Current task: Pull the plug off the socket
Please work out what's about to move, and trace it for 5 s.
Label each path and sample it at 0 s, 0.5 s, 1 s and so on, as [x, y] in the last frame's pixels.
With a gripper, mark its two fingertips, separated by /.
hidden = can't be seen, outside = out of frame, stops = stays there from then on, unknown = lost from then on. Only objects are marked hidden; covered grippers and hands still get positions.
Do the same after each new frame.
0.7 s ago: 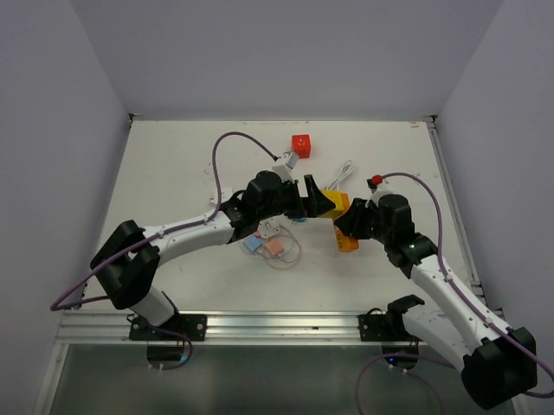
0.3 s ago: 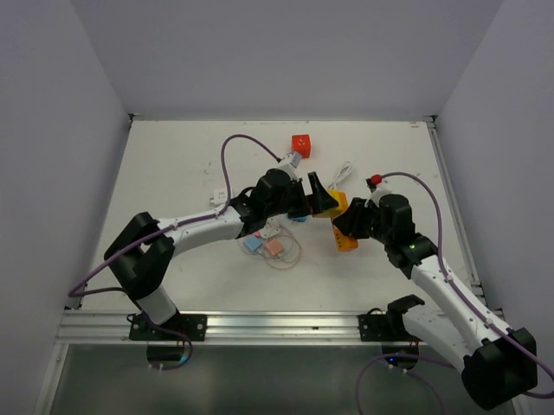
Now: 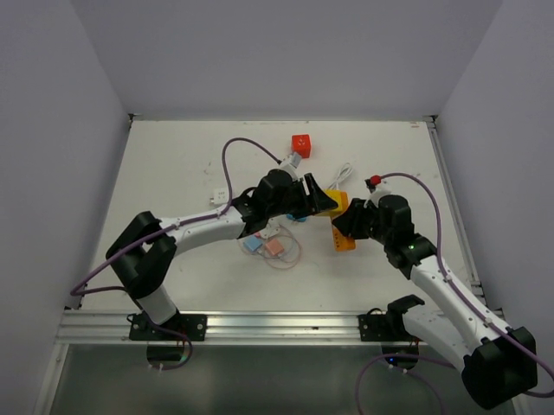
yellow cube plug adapter: [330, 203] [321, 203] [311, 194] [314, 185] [346, 190] [326, 191] [317, 198] [314, 200] [309, 203] stops
orange power strip: [342, 222] [333, 220] [323, 212] [325, 203] [358, 210] [343, 209] [334, 214] [332, 216] [324, 221] [319, 223] [319, 220]
robot's left gripper: [321, 208]/[334, 204] [312, 211]/[326, 205] [298, 202]/[314, 196] [280, 191]/[297, 185] [267, 175]/[277, 171] [288, 191]/[311, 183] [300, 198]/[320, 189] [307, 204]/[325, 196] [307, 207]/[322, 201] [302, 208]/[316, 203] [303, 205]/[317, 200]
robot's right gripper: [334, 221]/[343, 221] [329, 222]/[337, 222] [319, 213]/[327, 213] [316, 198]/[325, 199] [352, 202]/[361, 204] [332, 209]/[341, 209] [325, 214]/[333, 213] [322, 215]/[330, 214] [319, 216]/[332, 214] [312, 218]/[328, 216] [306, 220]/[320, 218]

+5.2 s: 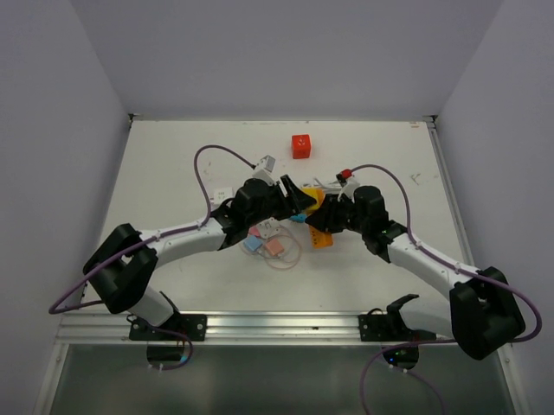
yellow cube plug adapter: [307, 201] [306, 197] [303, 197] [291, 184] [284, 190] [264, 207] [258, 216] stops
orange power strip: [319, 219] [317, 216] [315, 215] [346, 218] [350, 218] [355, 222] [356, 238] [358, 261] stops
robot's left gripper: [302, 205]/[315, 200] [298, 203]/[313, 198] [295, 202]/[309, 198] [285, 187]/[297, 182] [273, 196]/[290, 193] [254, 213]/[273, 213] [249, 217]/[270, 219] [239, 198]/[269, 198] [175, 157]/[212, 151] [67, 183]/[103, 167] [78, 189]/[115, 172]
robot's right gripper: [307, 219]/[314, 218] [307, 216]/[315, 215] [306, 215]/[313, 214] [340, 218]/[349, 220] [343, 217]/[350, 219] [345, 218]/[352, 223] [346, 220]/[356, 229] [365, 204]/[386, 221] [414, 161]/[444, 179] [452, 177]/[493, 191] [443, 179]/[484, 192]

